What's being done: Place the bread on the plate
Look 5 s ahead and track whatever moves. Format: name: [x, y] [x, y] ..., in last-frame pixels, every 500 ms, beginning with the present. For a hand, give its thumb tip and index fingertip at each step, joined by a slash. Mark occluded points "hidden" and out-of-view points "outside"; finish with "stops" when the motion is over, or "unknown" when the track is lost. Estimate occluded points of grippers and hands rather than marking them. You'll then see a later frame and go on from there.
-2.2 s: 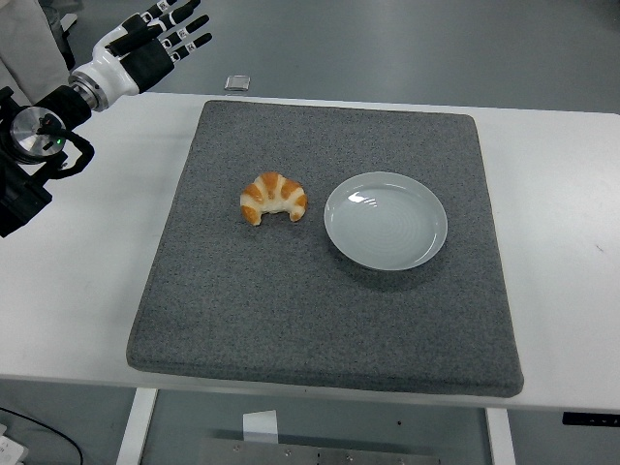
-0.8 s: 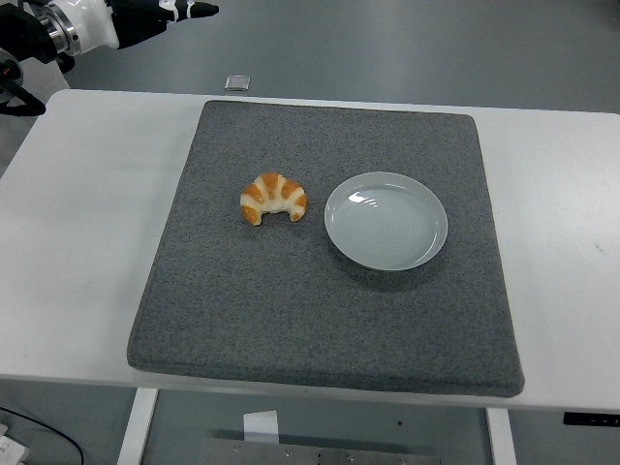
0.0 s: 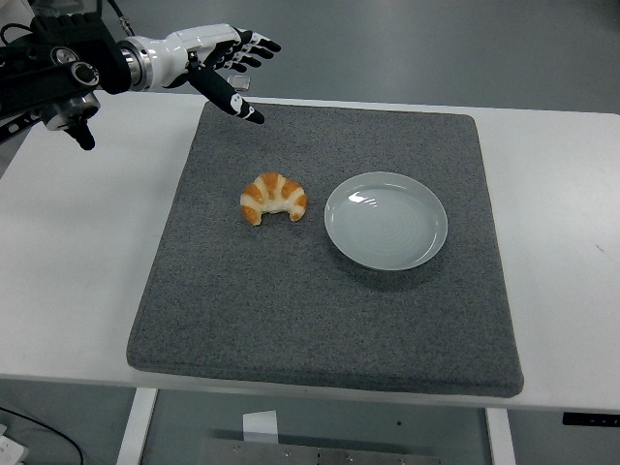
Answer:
croissant: [274, 198] [274, 198] [274, 198] [274, 198] [274, 198] [274, 198] [273, 200] [275, 185] [286, 145] [305, 98] [327, 88]
black and white robot hand: [263, 121]/[281, 48] [268, 171]/[298, 105] [267, 215]/[302, 157] [272, 222]/[305, 163] [272, 220]/[302, 172] [278, 217]/[305, 180] [279, 214]/[301, 188] [281, 197]/[303, 174] [293, 158]/[316, 133] [313, 113]/[339, 86] [335, 104]/[364, 77]

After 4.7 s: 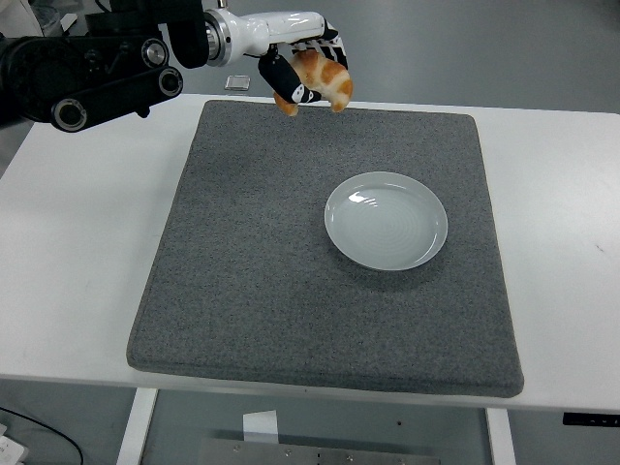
croissant: [313, 81] [336, 92] [369, 120] [375, 149] [370, 180] [373, 201] [375, 211] [377, 214] stops
black and white robot hand: [321, 97]/[348, 69] [343, 108]/[372, 81] [376, 137]/[407, 111] [381, 165]/[412, 141] [376, 195]/[403, 172] [378, 215]/[404, 192] [381, 224]/[405, 202] [382, 228]/[406, 205] [382, 230]/[408, 205] [379, 236]/[415, 195] [376, 230]/[418, 176]

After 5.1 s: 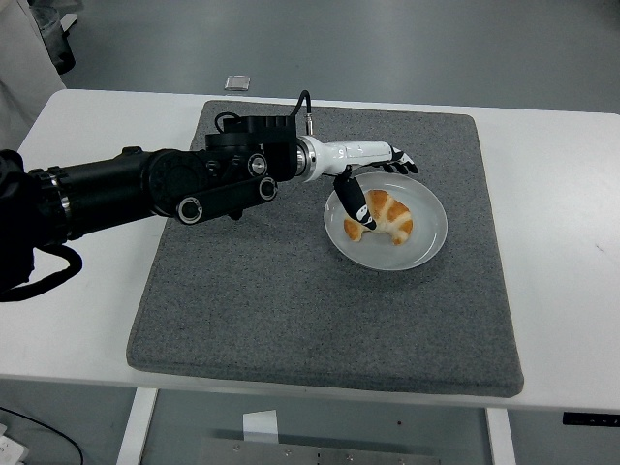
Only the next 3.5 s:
black and white robot hand: [375, 228]/[418, 171] [378, 166]/[398, 99] [335, 68]/[333, 1] [263, 35]/[249, 0] [219, 40]/[205, 6] [200, 48]/[189, 20] [191, 35]/[182, 10] [197, 30]/[188, 6]

